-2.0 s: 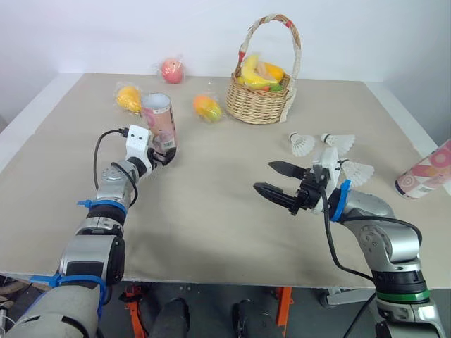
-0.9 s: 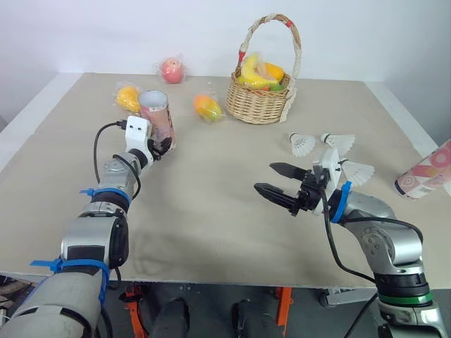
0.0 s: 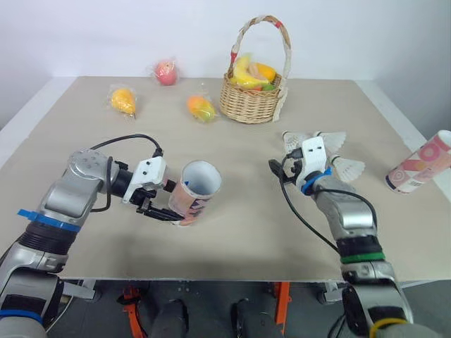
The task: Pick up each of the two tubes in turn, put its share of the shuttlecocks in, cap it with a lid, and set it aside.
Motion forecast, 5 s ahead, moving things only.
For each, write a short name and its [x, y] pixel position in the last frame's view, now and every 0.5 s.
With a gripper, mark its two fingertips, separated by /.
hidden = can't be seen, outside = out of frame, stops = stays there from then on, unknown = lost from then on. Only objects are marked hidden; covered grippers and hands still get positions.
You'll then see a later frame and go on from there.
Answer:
pink tube with dark X pattern: [195, 193] [187, 200] [190, 202] [195, 205] stops
white shuttlecock: [300, 144] [295, 141] [290, 118] [225, 160] hidden hidden hidden hidden hidden hidden hidden
white shuttlecock: [353, 170] [353, 170] [353, 170] hidden hidden [353, 170] [351, 168] [349, 167] [340, 160] [287, 154] [230, 164]
left gripper: [185, 218]/[186, 192] [176, 225]/[180, 198] [179, 226]/[183, 199] [182, 229]/[187, 202] [183, 229]/[188, 202] [184, 230]/[189, 202] stops
right gripper: [269, 161]/[296, 149] [280, 139]/[290, 134] [281, 124]/[288, 123] [235, 175]/[240, 168] [267, 155]/[273, 143] [315, 136]/[326, 125] [339, 155]/[353, 148] [337, 175]/[349, 170] [326, 168]/[333, 165] [283, 167]/[287, 163] [234, 176]/[236, 163]

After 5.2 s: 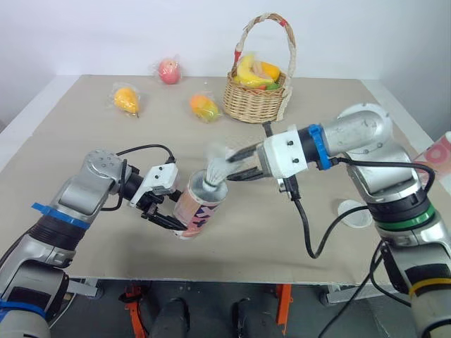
white shuttlecock: [219, 168] [204, 192] [203, 192] [203, 192] [203, 192] [203, 192] [203, 192] [203, 192] hidden hidden hidden
white shuttlecock: hidden hidden [335, 141] [335, 141] [333, 139] [311, 130] [264, 110] [231, 134] [211, 171] [204, 188] [205, 187]
right gripper: [227, 178]/[227, 160] [254, 157]/[255, 119] [312, 160]/[334, 146] [326, 153]/[345, 138] [321, 154]/[339, 137] [307, 143]/[318, 133] [277, 121]/[281, 114] [247, 138]/[249, 133] [228, 174]/[227, 161] [235, 173]/[233, 148] [213, 182]/[211, 173]

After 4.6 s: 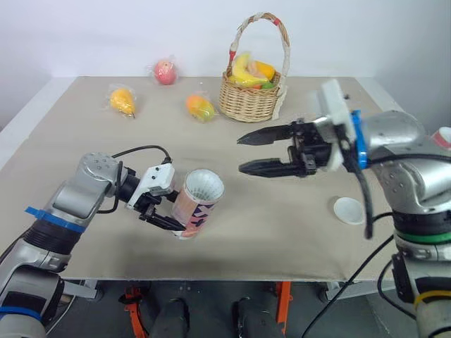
pink tube with dark X pattern: [198, 205] [199, 201] [198, 201] [211, 201] [225, 201] [237, 201] [245, 200] stops
white shuttlecock: [203, 189] [205, 187] hidden hidden hidden [237, 189] [246, 190] [249, 187] stops
round white lid: [354, 213] [354, 213] hidden hidden hidden [352, 212] [342, 205] [307, 186] [269, 175] [251, 175] [253, 174]
left gripper: [185, 230]/[190, 202] [188, 226]/[192, 199] [187, 225]/[192, 197] [204, 226]/[206, 199] [220, 227]/[220, 200] [234, 227]/[232, 201] [241, 226]/[240, 200] [244, 224]/[242, 198] stops
right gripper: [238, 168]/[237, 142] [207, 185]/[204, 181] [197, 199]/[194, 196] [245, 196]/[245, 182] [293, 192]/[296, 168] [330, 197]/[336, 169] [339, 206]/[345, 185] [302, 177]/[303, 166] [262, 159]/[260, 155] [242, 160]/[240, 155] [244, 158]/[241, 153]

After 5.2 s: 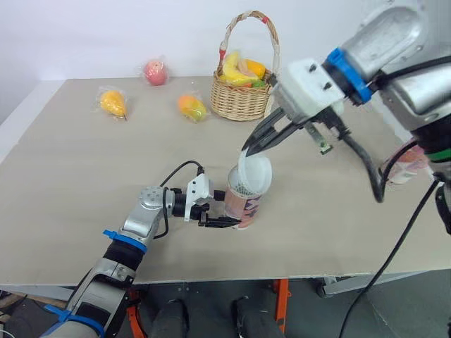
round white lid: [255, 173] [254, 178] [253, 182] [248, 180] [246, 179] [245, 179] [245, 180] [245, 180] [245, 180] [244, 179] [240, 177]
left gripper: [241, 222]/[240, 196] [242, 223]/[240, 197] [241, 222]/[241, 197] [240, 222]/[239, 197] [238, 221]/[236, 197] [237, 221]/[236, 196] [235, 222]/[234, 198] [234, 222]/[233, 198] [234, 221]/[232, 197] [232, 220]/[231, 196] [217, 222]/[215, 197]
right gripper: [246, 156]/[242, 150] [244, 164]/[241, 159] [244, 172]/[239, 164] [245, 177]/[228, 156] [244, 164]/[238, 155] [239, 176]/[237, 172] [251, 166]/[247, 152] [272, 161]/[269, 135] [267, 202]/[270, 170] [235, 219]/[242, 192] [223, 213]/[232, 187]

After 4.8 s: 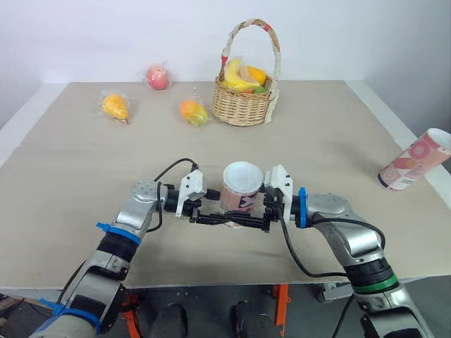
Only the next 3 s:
pink tube with dark X pattern: [240, 194] [232, 192] [228, 191] [229, 191] [309, 148] [359, 145] [358, 146]
round white lid: [243, 177] [235, 175] [230, 174] [231, 173] [319, 128] [373, 124] [373, 125]
left gripper: [231, 220]/[230, 196] [196, 225]/[194, 199] [172, 216]/[168, 188] [165, 186]/[156, 156] [221, 177]/[210, 148] [249, 168]/[235, 142] [249, 170]/[237, 144]
right gripper: [223, 214]/[233, 188] [222, 212]/[230, 185] [220, 209]/[229, 184] [218, 205]/[229, 184] [292, 156]/[314, 144] [338, 155]/[368, 146] [334, 167]/[368, 156]

